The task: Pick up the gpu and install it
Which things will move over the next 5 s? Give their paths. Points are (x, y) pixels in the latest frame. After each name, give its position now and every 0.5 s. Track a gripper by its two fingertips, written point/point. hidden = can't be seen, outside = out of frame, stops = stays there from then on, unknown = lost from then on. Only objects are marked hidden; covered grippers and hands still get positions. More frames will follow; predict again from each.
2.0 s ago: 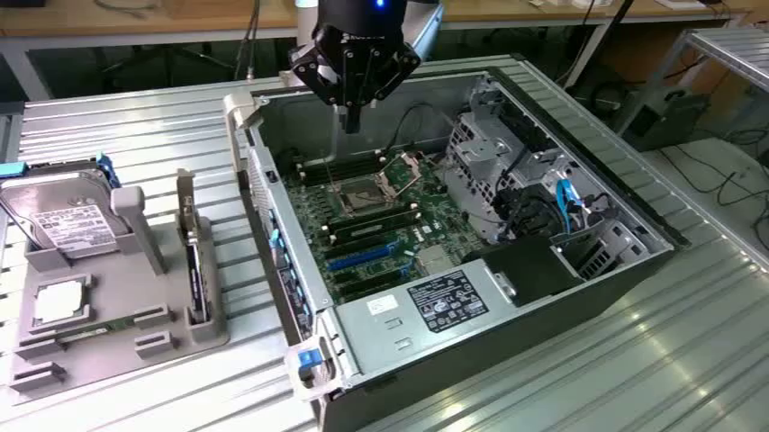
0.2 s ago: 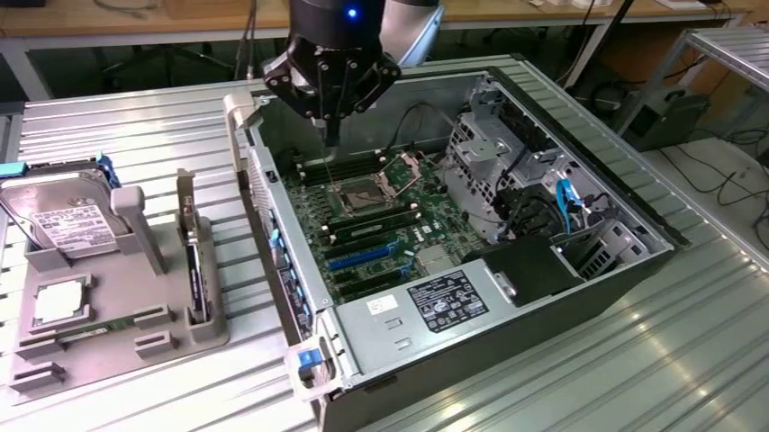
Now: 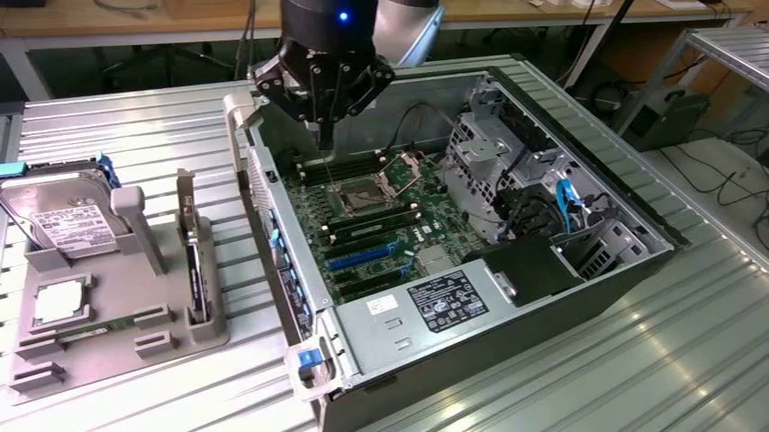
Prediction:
gripper: (325, 144)/(325, 145) (306, 152)/(306, 152) (275, 164)/(275, 164) (252, 173)/(251, 173) (226, 183)/(225, 183) (202, 193)/(202, 193) (184, 199)/(183, 200) (184, 199)/(183, 200) (184, 199)/(183, 200) (184, 199)/(183, 200) (193, 199)/(174, 202)

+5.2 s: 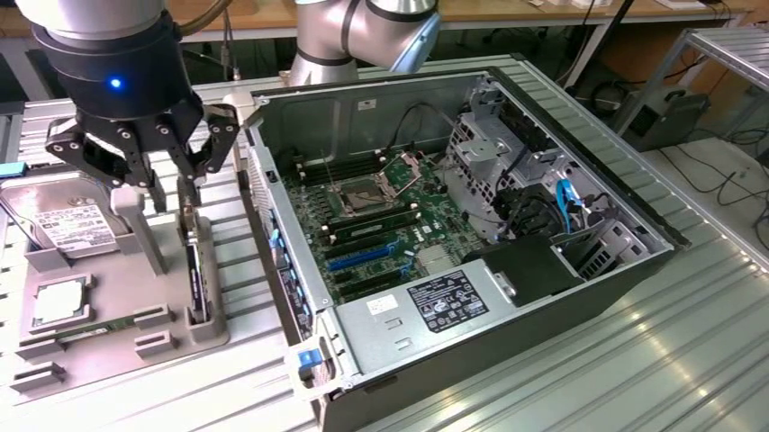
gripper: (196, 201)/(166, 206) (196, 211)/(167, 216) (199, 221)/(171, 226) (202, 228)/(173, 232) (203, 233)/(176, 237) (207, 239)/(179, 243) (209, 245)/(182, 249) (210, 251)/(184, 254) (212, 256)/(186, 259) stops

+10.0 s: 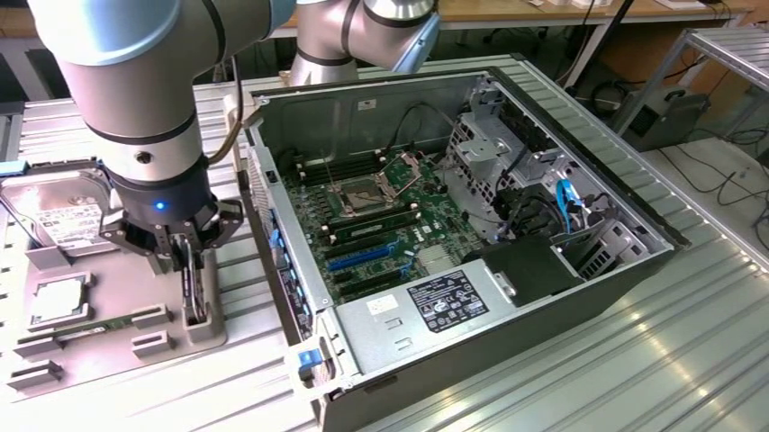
graphics card: (190, 256) (190, 256) (191, 256) (191, 256) (190, 254) (185, 243) (177, 230) (171, 219) (166, 205) (174, 182) (192, 161)
gripper: (198, 266)/(182, 268) (197, 266)/(182, 268) (197, 266)/(182, 269) (197, 266)/(182, 269) (196, 264)/(181, 268) (191, 251)/(176, 255) (187, 238)/(170, 242) (182, 224)/(164, 227) (178, 208)/(160, 211) (183, 190)/(164, 193) (204, 168)/(185, 171)

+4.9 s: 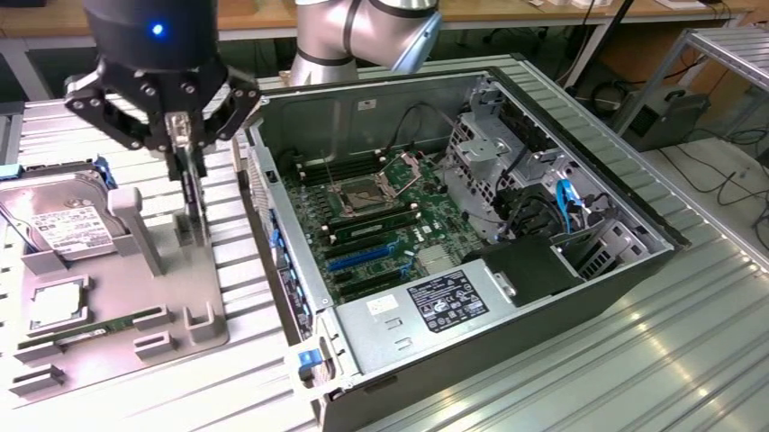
graphics card: (186, 164) (214, 145) (242, 131) (270, 126) (297, 127) (322, 129) (342, 131) (357, 133) (375, 135) (393, 138) (410, 142)
gripper: (198, 174)/(178, 177) (225, 149)/(206, 151) (250, 129)/(230, 131) (275, 122)/(257, 124) (300, 118)/(282, 120) (324, 116)/(307, 118) (347, 119)/(330, 120) (367, 123)/(352, 125) (386, 127)/(372, 129) (406, 132)/(393, 134) (426, 139)/(413, 141)

